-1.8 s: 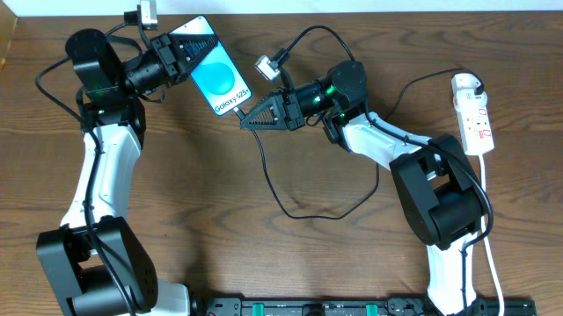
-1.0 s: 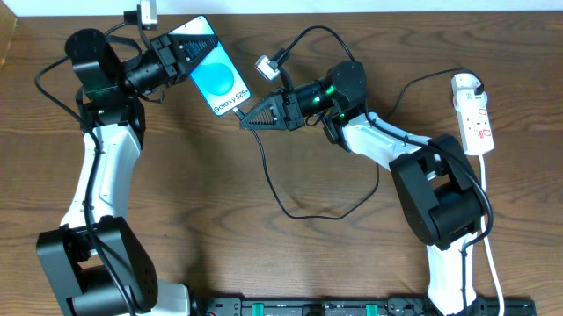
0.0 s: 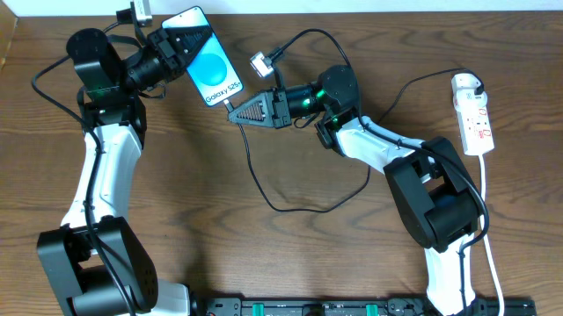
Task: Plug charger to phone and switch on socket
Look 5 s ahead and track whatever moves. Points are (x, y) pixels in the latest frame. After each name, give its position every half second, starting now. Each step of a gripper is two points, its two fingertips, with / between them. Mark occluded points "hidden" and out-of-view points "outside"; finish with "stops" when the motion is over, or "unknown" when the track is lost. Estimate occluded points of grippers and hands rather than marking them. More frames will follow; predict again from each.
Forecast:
robot's left gripper: (210, 32)/(211, 31) (214, 32)/(214, 32) (199, 31)/(200, 30) (189, 30)/(189, 29) (197, 30)/(197, 30) stops
robot's right gripper: (232, 116)/(232, 116) (229, 106)/(229, 106) (230, 105)/(230, 105) (230, 109)/(230, 109) (228, 113)/(228, 113) (228, 113)/(228, 113) (228, 113)/(228, 113) (225, 116)/(225, 116) (227, 116)/(227, 116) (228, 114)/(228, 114) (232, 111)/(232, 111)

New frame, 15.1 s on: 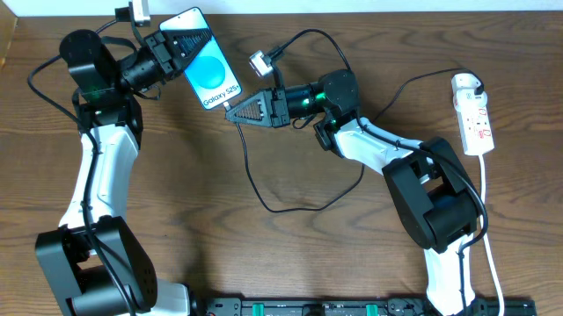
blue-screen Galaxy phone: (201, 58) (198, 54) (197, 54) (198, 52) (189, 47) (190, 49) stops
charger cable plug: (229, 108) (228, 104) (227, 103) (228, 95) (228, 93) (224, 98) stops
robot's left gripper: (209, 35)/(210, 34) (207, 32)/(207, 31) (206, 30)/(206, 30) (204, 28)/(205, 28) (194, 22)/(194, 21) (197, 25)/(197, 24) (202, 28)/(202, 27) (203, 27)/(203, 26) (201, 24)/(201, 23) (201, 27)/(201, 27) (199, 29)/(199, 28)
robot's right gripper: (230, 115)/(230, 115) (229, 111)/(229, 111) (229, 108)/(229, 108) (228, 102)/(228, 102) (228, 100)/(228, 100) (224, 106)/(224, 106) stops

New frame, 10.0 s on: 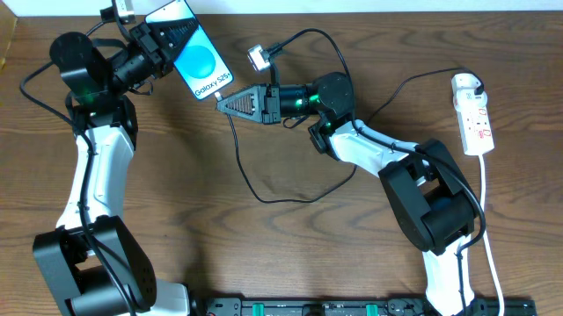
robot's left gripper: (195, 24)/(195, 23) (190, 23)/(190, 23) (194, 23)/(194, 23) (196, 24)/(196, 23) (196, 24)/(196, 23) (196, 24)/(196, 24) (196, 24)/(196, 24) (197, 24)/(197, 24) (197, 24)/(197, 24) (201, 29)/(202, 29) (204, 33)/(204, 32)

